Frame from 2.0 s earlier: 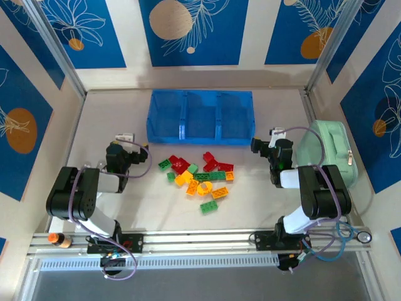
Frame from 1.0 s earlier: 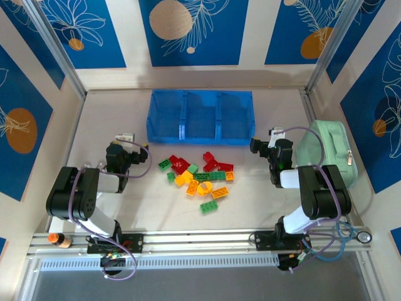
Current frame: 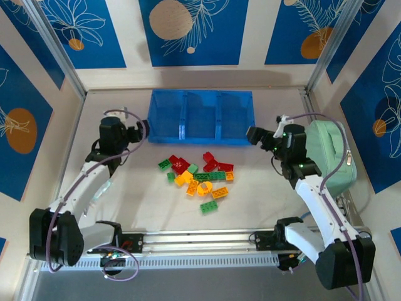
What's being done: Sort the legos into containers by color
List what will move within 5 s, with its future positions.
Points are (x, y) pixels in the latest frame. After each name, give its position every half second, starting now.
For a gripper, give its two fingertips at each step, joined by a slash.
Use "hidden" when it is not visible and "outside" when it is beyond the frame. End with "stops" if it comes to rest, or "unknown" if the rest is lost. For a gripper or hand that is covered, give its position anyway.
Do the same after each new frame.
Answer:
green rectangular brick: (165, 165) (165, 165) hidden hidden (164, 165) (162, 165) hidden (194, 119) (197, 121) (199, 124) (199, 124)
robot's left gripper: (123, 126)/(144, 122) (151, 159)/(168, 158) (154, 166)/(169, 166) (156, 165)/(169, 164) (159, 162)/(168, 162) (159, 164)/(165, 164) (165, 143)/(171, 143) (191, 116)/(197, 116) (197, 117)/(203, 118) (195, 114)/(208, 116) (177, 124)/(192, 126)
robot's right gripper: (252, 129)/(273, 134) (232, 153)/(250, 155) (231, 156)/(248, 158) (232, 157)/(247, 160) (232, 157)/(247, 160) (231, 158)/(246, 160) (233, 161)/(247, 164) (234, 163)/(248, 166) (235, 165)/(249, 168) (233, 167)/(247, 170) (223, 166)/(238, 167)

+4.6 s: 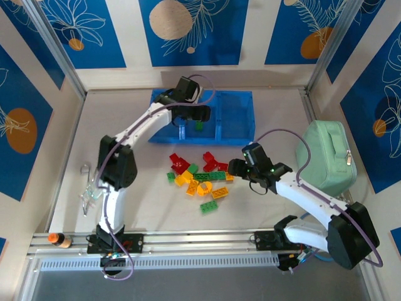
red curved brick: (209, 157) hidden hidden hidden hidden hidden (240, 130) (243, 133) hidden hidden (243, 133)
robot's left gripper: (194, 114)/(207, 116) (172, 135)/(187, 137) (155, 170)/(169, 170) (153, 173)/(166, 173) (150, 174)/(164, 175) (150, 173)/(165, 174) (155, 175)/(169, 176) (166, 165)/(179, 166) (182, 164)/(194, 168) (187, 168)/(199, 173) (188, 166)/(198, 171)
robot's right gripper: (233, 167)/(247, 170) (220, 165)/(235, 165) (204, 157)/(219, 153) (203, 160)/(215, 155) (205, 156)/(211, 154) (230, 124)/(238, 123) (233, 125)/(246, 125) (226, 124)/(241, 123) (234, 146)/(248, 146) (236, 154)/(250, 155) (237, 155)/(250, 156)

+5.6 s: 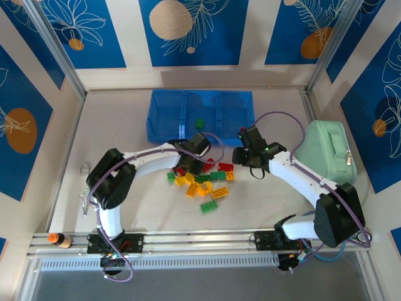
red rectangular brick: (207, 165) (208, 165) (209, 164) (209, 164) (209, 164) (209, 164) (209, 164) (209, 164) (209, 164) (214, 160) (218, 156)
robot's left gripper: (192, 166)/(197, 169) (196, 154)/(202, 157) (188, 159)/(193, 162) (187, 158)/(198, 162) (184, 155)/(197, 161) (193, 157)/(203, 162) (192, 161)/(202, 166) (191, 160)/(201, 165) (190, 161)/(200, 166) (192, 164)/(198, 167) (196, 140)/(202, 142)
robot's right gripper: (239, 157)/(251, 158) (241, 159)/(253, 160) (243, 162)/(255, 164) stops

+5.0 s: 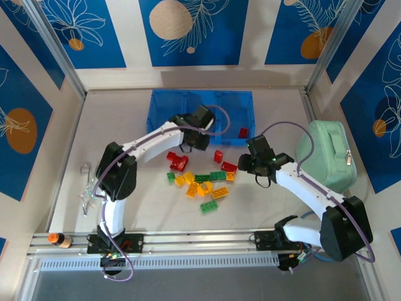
robot's left gripper: (197, 142)/(202, 144) (193, 117)/(199, 119) (192, 112)/(205, 115) (178, 136)/(191, 140) (176, 179)/(187, 183) (177, 175)/(187, 179) (177, 172)/(187, 177) (174, 177)/(184, 181) (175, 178)/(183, 182) (178, 178)/(182, 180) (175, 172)/(178, 173)
robot's right gripper: (244, 163)/(256, 166) (247, 162)/(259, 165) (251, 159)/(264, 162) (234, 163)/(248, 163) (227, 168)/(241, 166) (228, 167)/(242, 166) (228, 166)/(242, 166) (228, 166)/(242, 166) (228, 166)/(242, 165) (229, 166)/(243, 166) (233, 166)/(246, 166)

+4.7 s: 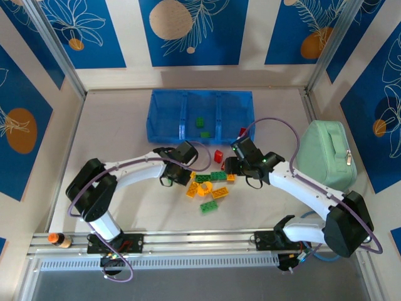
orange-yellow square brick: (231, 177) (231, 177) (231, 177) (231, 177) (231, 177) (231, 177) (231, 177) (231, 176) (214, 164) (193, 149) (172, 135)
robot's left gripper: (180, 177)/(183, 179) (170, 158)/(173, 159) (160, 120)/(163, 120) (158, 113)/(169, 113) (151, 116)/(164, 116) (153, 151)/(166, 151) (152, 157)/(165, 156) (153, 157)/(165, 156) (149, 158)/(161, 157) (148, 175)/(160, 175) (145, 178)/(157, 178)
robot's right gripper: (230, 166)/(243, 165) (233, 165)/(246, 165) (245, 158)/(258, 161) (246, 160)/(261, 164) (236, 167)/(251, 170) (230, 174)/(242, 175) (230, 175)/(239, 176) (232, 175)/(237, 175) (221, 150)/(226, 150) (181, 115)/(186, 115) (168, 118)/(179, 116)

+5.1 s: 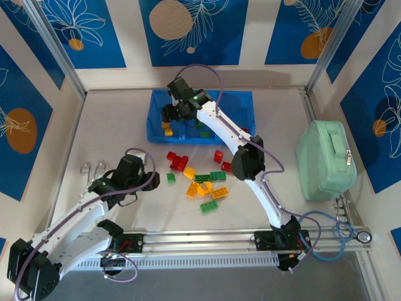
green square brick: (171, 178) (171, 178) hidden hidden hidden hidden (197, 126) (192, 134) stops
robot's left gripper: (144, 178)/(156, 178) (148, 178)/(162, 178) (159, 176)/(172, 177) (164, 177)/(175, 178) (170, 176)/(174, 176) (189, 129)/(194, 130) (196, 115)/(205, 117) (186, 115)/(198, 117) (161, 158)/(173, 160) (154, 169)/(167, 170) (155, 170)/(166, 171)
robot's right gripper: (167, 118)/(180, 115) (171, 116)/(185, 113) (206, 135)/(221, 134) (222, 146)/(236, 148) (230, 149)/(243, 151) (234, 158)/(247, 160) (242, 170)/(256, 174) (235, 170)/(251, 172) (212, 155)/(228, 151) (214, 157)/(225, 151) (215, 155)/(219, 153)

